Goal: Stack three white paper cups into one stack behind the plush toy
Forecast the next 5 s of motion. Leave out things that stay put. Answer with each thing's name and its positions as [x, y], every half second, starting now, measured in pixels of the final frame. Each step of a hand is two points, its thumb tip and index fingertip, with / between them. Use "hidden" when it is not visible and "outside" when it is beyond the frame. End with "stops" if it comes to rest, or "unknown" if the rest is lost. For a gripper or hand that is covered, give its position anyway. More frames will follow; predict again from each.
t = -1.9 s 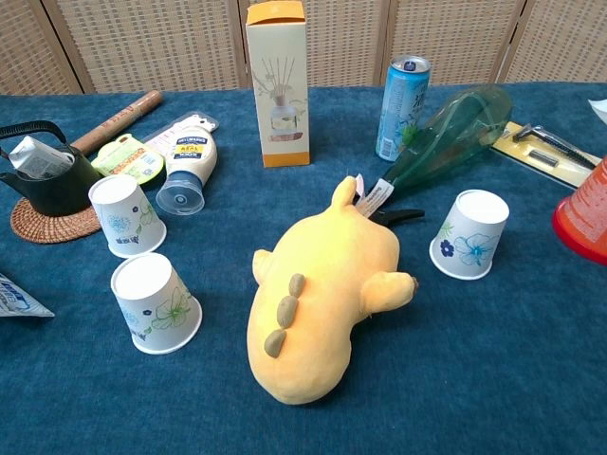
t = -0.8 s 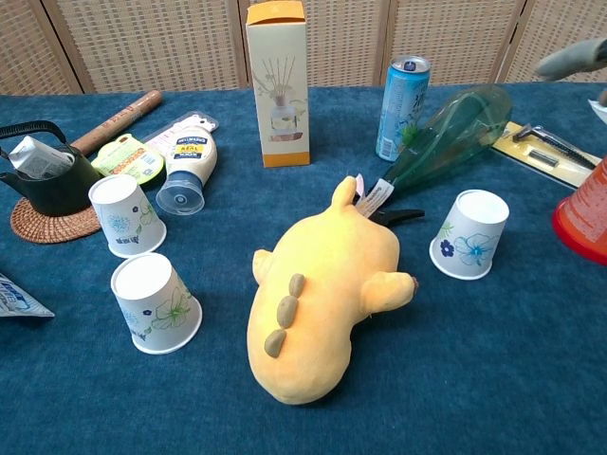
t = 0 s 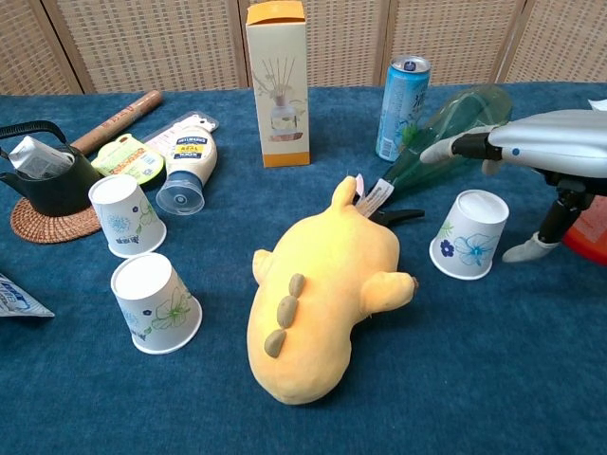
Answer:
white paper cup with blue flower: [469, 234] [469, 234] [470, 234] [481, 233] [449, 182] [377, 123] [267, 136] [227, 133] [233, 141] [279, 158] [302, 181]
right robot hand: [506, 257]/[423, 157] [507, 267]/[430, 177] [499, 261]/[446, 200] [504, 242]/[461, 207] [473, 191]/[428, 152] [399, 132]/[361, 83] [288, 143]/[243, 87] [242, 138]/[206, 86] [246, 147]/[214, 97] [292, 164]/[261, 118] [314, 187]/[283, 143]

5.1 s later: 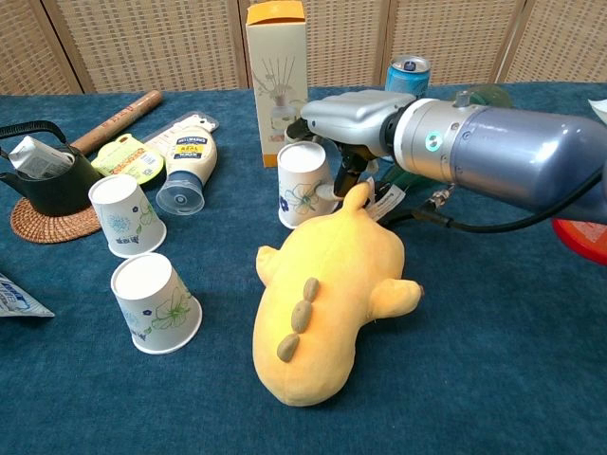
white paper cup with blue flower: [306, 186] [298, 184] [300, 191] [303, 207] stops
right robot hand: [319, 191]/[287, 148] [313, 191]/[281, 148] [317, 199]/[281, 154] [315, 199]/[271, 142] [313, 130]/[268, 64] [416, 45]/[396, 0] [556, 12]/[549, 0] outside outside outside outside

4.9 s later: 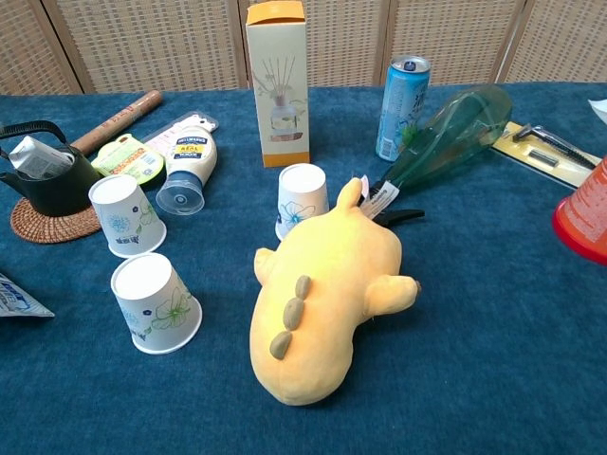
white paper cup with green flower: [127, 216] [127, 216] [127, 216] [127, 216] [123, 219] [125, 208] [163, 156] [241, 128] [285, 130] [300, 148] [303, 150]
left robot hand: outside [39, 224]/[98, 142] [89, 233]/[139, 159] [106, 242]/[147, 182] [113, 239]/[141, 195] [119, 226]/[141, 185] [156, 171]/[174, 125] [235, 146]/[253, 97] [282, 148]/[299, 98] [297, 166]/[313, 115] [301, 168]/[318, 117]

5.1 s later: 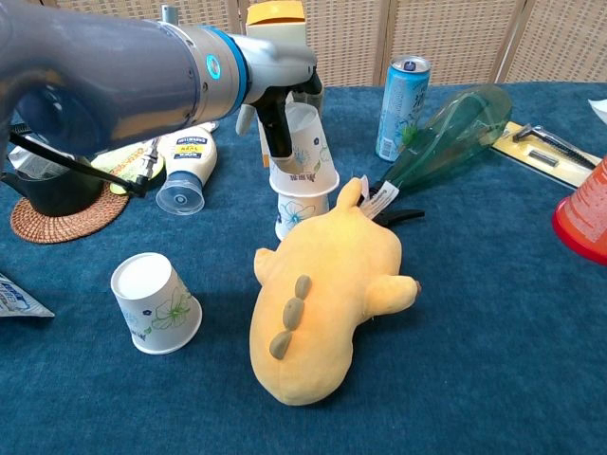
white paper cup with green flower: [302, 151] [300, 185] stops
white paper cup with green flower: [156, 303] [156, 303] [156, 303] [156, 303] [156, 303] [156, 303] [155, 304] [152, 305] [140, 305] [151, 253] [181, 159]
left robot hand: [300, 169]/[317, 118] [302, 173]/[327, 114] [260, 164]/[294, 96] [178, 158]/[228, 89] [98, 203]/[183, 135] [54, 287]/[164, 217] [85, 322]/[184, 249] [105, 333]/[185, 278] [122, 327]/[174, 290] [142, 270]/[179, 236] [175, 168]/[203, 134]

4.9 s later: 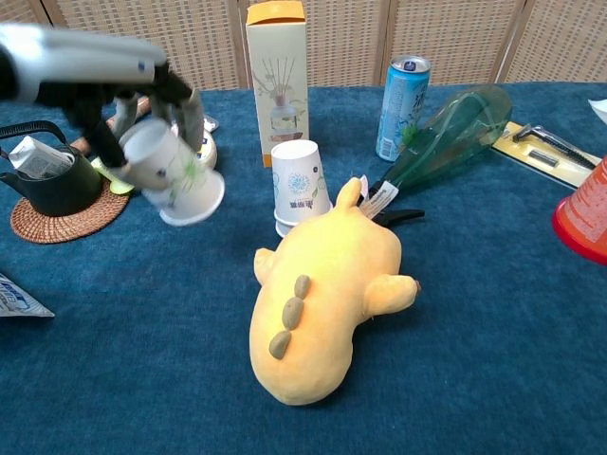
white paper cup with green flower: [300, 185] [300, 185] [300, 185] [300, 185] [300, 185] [300, 186] [301, 189] [303, 192] [303, 194] stops
white paper cup with green flower: [172, 173] [218, 102] [249, 105] [270, 108] [277, 121] [282, 142] [282, 150] [300, 173] [304, 187] stops
left robot hand: [165, 183]/[194, 149] [217, 108]/[235, 76] [250, 109]/[264, 77] [272, 111]/[284, 81] [281, 124]/[292, 94] [285, 145]/[299, 114] [291, 157]/[309, 110] [314, 140]/[332, 63] [297, 137]/[318, 52] [289, 150]/[313, 65] [290, 162]/[316, 76]

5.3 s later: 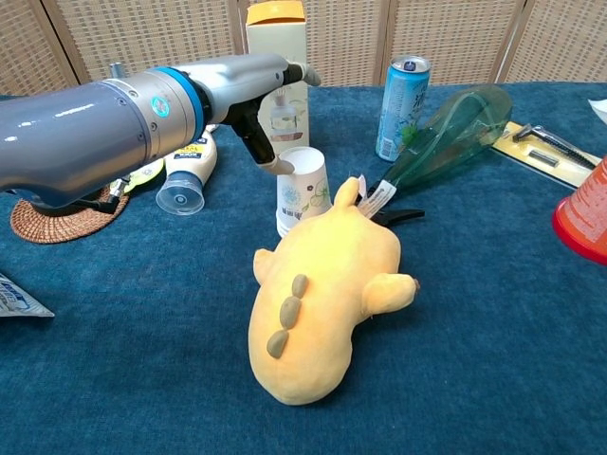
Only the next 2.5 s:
left robot hand: [291, 170]/[318, 82] [299, 155]/[324, 65] [218, 105]/[258, 9] outside outside outside

